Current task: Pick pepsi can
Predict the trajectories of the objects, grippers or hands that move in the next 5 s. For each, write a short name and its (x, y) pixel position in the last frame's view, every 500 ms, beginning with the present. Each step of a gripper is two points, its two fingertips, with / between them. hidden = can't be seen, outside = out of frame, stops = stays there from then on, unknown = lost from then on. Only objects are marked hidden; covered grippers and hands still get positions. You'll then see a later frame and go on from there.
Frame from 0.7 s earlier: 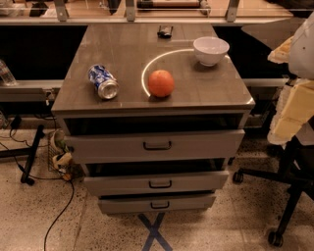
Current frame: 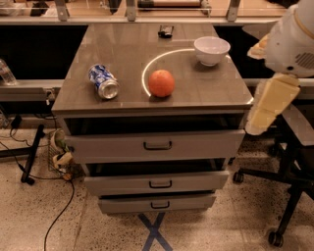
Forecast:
blue pepsi can: (103, 82) (103, 82) (103, 82) (103, 82) (103, 82) (103, 82) (103, 82) (103, 82) (103, 80) (108, 68) (121, 35)
robot gripper: (253, 131)/(249, 54) (219, 117)/(217, 45) (184, 103)/(186, 37) (152, 92)/(158, 33) (124, 87)/(137, 38) (102, 86)/(120, 46) (94, 95)/(112, 60) (95, 97)/(113, 67) (98, 96)/(112, 73) (107, 84)/(117, 66) (124, 52)/(133, 35)

